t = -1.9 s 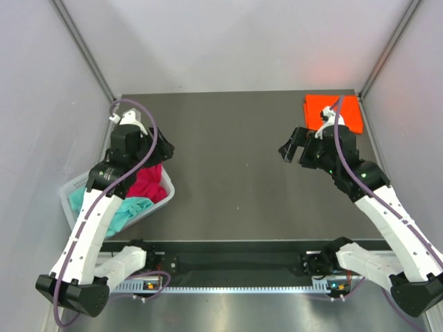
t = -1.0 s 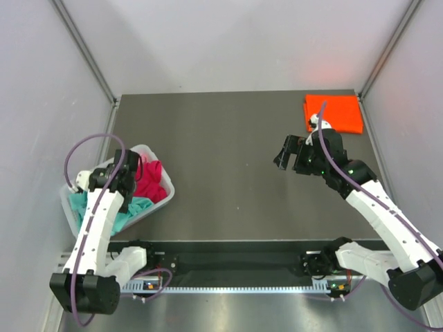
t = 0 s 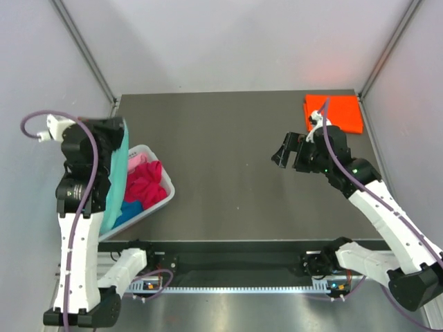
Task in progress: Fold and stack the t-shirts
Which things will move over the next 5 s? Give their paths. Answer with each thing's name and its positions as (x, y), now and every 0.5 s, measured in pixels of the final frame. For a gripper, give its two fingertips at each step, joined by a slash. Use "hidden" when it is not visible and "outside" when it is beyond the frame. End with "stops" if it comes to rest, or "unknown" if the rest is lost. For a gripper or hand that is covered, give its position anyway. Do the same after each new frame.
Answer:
turquoise t-shirt: (109, 183) (176, 152) (203, 160) (229, 158) (237, 154) (230, 166) (231, 172) (235, 174) (252, 174) (252, 177) (252, 179)
robot's left gripper: (122, 116)/(122, 116) (209, 86)/(209, 86) (249, 130)/(249, 130) (276, 67)/(276, 67) (252, 95)/(252, 95) (213, 127)/(213, 127) (217, 173)/(217, 173) (218, 127)/(218, 127) (210, 206)/(212, 206) (202, 189)/(214, 188) (211, 192)/(222, 191)
robot's right gripper: (273, 157)/(296, 161) (275, 150)/(296, 155) (275, 159)/(295, 165) (299, 147)/(318, 156) (299, 150)/(317, 159) (287, 153)/(301, 162) (265, 145)/(279, 151) (277, 126)/(277, 126) (315, 177)/(317, 178) (295, 160)/(302, 165) (284, 173)/(292, 179)

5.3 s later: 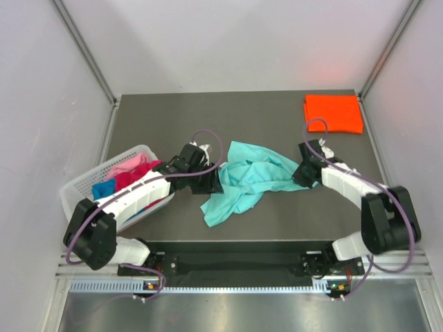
turquoise t-shirt: (251, 178) (252, 178) (256, 179) (256, 179) (256, 179) (256, 179) (257, 179) (257, 178) (262, 163) (263, 144) (259, 158)
robot's left gripper: (211, 192)/(223, 192) (203, 204)/(215, 203) (207, 205)/(219, 204) (209, 194)/(212, 194) (203, 205)/(210, 204) (208, 203)/(215, 202) (210, 197)/(210, 197) (209, 185)/(209, 185) (205, 157)/(205, 157) (163, 80)/(163, 80) (125, 102)/(125, 102)
robot's right gripper: (297, 181)/(297, 181) (310, 195)/(310, 196) (306, 186)/(314, 191) (311, 185)/(320, 192) (312, 180)/(321, 187) (311, 179)/(320, 186) (323, 185)/(330, 193) (329, 186)/(334, 191) (343, 162)/(343, 162) (387, 100)/(387, 100) (398, 127)/(398, 127)

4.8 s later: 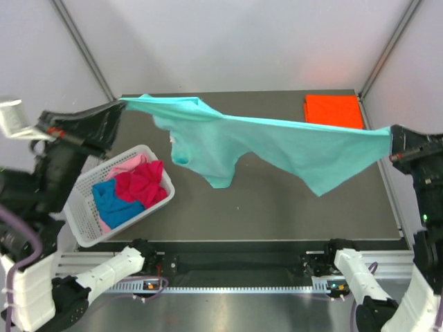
turquoise t-shirt: (260, 141) (258, 177) (256, 141) (261, 139) (264, 161) (260, 207) (251, 184) (250, 170) (246, 103) (243, 111) (261, 163)
robot's left gripper: (125, 97)/(125, 97) (155, 95)/(155, 95) (181, 77)/(181, 77) (142, 76)/(142, 76) (94, 87)/(94, 87) (187, 113)/(187, 113) (197, 110)/(197, 110) (195, 100)/(195, 100) (169, 46)/(169, 46) (102, 52)/(102, 52) (127, 66)/(127, 66)
robot's right gripper: (398, 123)/(398, 123) (373, 116)/(373, 116) (352, 85)/(352, 85) (385, 92)/(385, 92) (430, 131)/(430, 131) (346, 136)/(346, 136) (314, 126)/(314, 126) (307, 111)/(307, 111) (338, 61)/(338, 61) (391, 85)/(391, 85) (390, 96)/(390, 96)

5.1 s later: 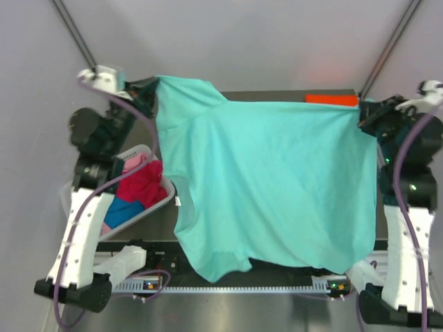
turquoise t-shirt: (266, 178) (256, 189) (255, 173) (256, 174) (258, 181) (261, 186) stops
robot's left gripper: (157, 77)/(157, 77) (195, 118)/(195, 118) (197, 107)/(197, 107) (196, 111)/(196, 111) (203, 141)/(203, 141) (205, 165)/(205, 165) (206, 178)/(209, 179) (199, 155)/(204, 155) (195, 158)/(198, 158) (190, 155)/(193, 155) (201, 162)/(205, 162)
robot's right gripper: (363, 101)/(363, 101) (310, 122)/(310, 122) (306, 105)/(306, 105) (306, 114)/(306, 114) (312, 131)/(312, 131) (317, 140)/(317, 140) (316, 145)/(319, 147) (315, 142)/(318, 144) (315, 154)/(318, 156) (323, 157)/(326, 159) (323, 145)/(326, 149)

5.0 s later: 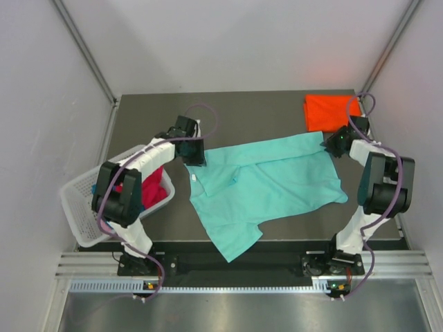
robot's left gripper: (202, 165)/(205, 165) (200, 174)/(204, 173) (204, 151)/(208, 150) (230, 214)/(236, 219) (219, 238)/(225, 242) (210, 236)/(217, 239) (225, 242)/(231, 249) (228, 254)/(234, 262) (234, 258)/(234, 258) (237, 240)/(237, 240) (224, 218)/(224, 218)
robot's right gripper: (322, 145)/(326, 149) (324, 145)/(324, 145) (337, 143)/(342, 148) (349, 184)/(354, 192) (342, 197)/(347, 203) (352, 199)/(354, 201) (349, 196)/(354, 202) (348, 193)/(353, 199) (348, 190)/(353, 196) (341, 196)/(347, 205) (346, 201)/(352, 210)

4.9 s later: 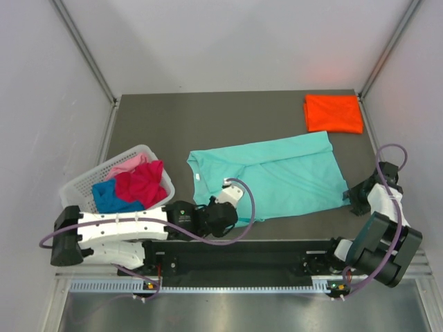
turquoise t-shirt: (265, 182) (266, 179) (265, 178) (264, 174) (263, 171) (262, 169) (262, 168) stops
robot's left gripper: (224, 220)/(224, 220) (223, 208)/(223, 208) (220, 198)/(220, 198) (220, 189)/(220, 189) (213, 171)/(213, 171) (206, 159)/(206, 159) (208, 156)/(208, 156) (206, 156)/(206, 156) (207, 152)/(207, 152) (203, 140)/(210, 142) (220, 162)/(226, 164)
robot's right gripper: (346, 201)/(352, 210) (351, 201)/(353, 204) (348, 197)/(348, 197) (351, 175)/(351, 175) (338, 163)/(338, 163) (336, 161)/(336, 161) (335, 158)/(335, 158) (333, 151)/(333, 151) (333, 151)/(333, 151) (336, 149)/(338, 152) (333, 155)/(336, 157)

